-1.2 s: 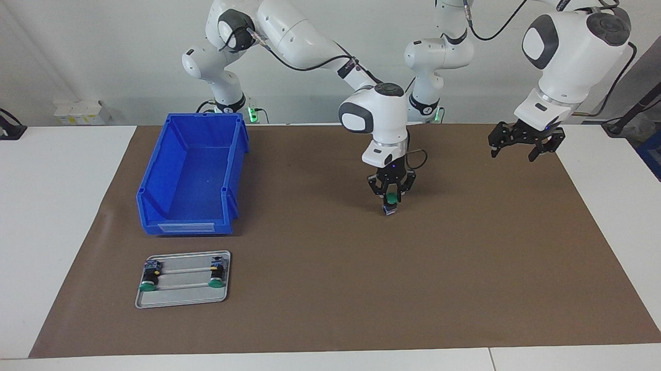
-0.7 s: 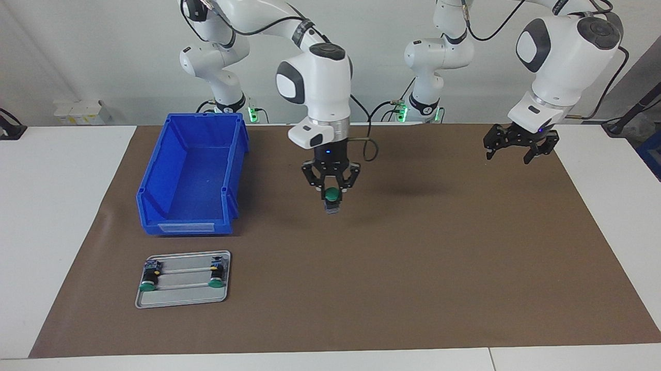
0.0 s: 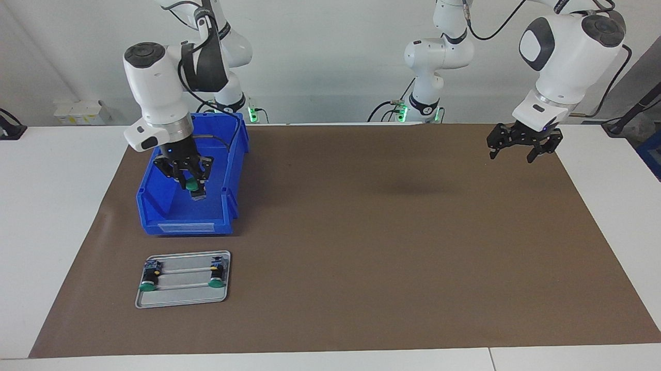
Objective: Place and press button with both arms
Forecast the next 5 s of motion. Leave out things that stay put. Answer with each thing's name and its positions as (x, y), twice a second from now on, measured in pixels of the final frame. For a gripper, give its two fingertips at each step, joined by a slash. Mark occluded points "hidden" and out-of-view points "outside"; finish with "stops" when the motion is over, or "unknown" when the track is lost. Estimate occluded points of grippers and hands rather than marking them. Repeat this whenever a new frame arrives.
robot's right gripper: (185, 188)/(200, 188) (180, 196)/(193, 196) (185, 196)/(197, 196) (187, 196)/(200, 196) (178, 194)/(205, 194) (163, 185)/(194, 185) (138, 154)/(172, 155) (123, 129)/(161, 132) (135, 131)/(171, 134) stops

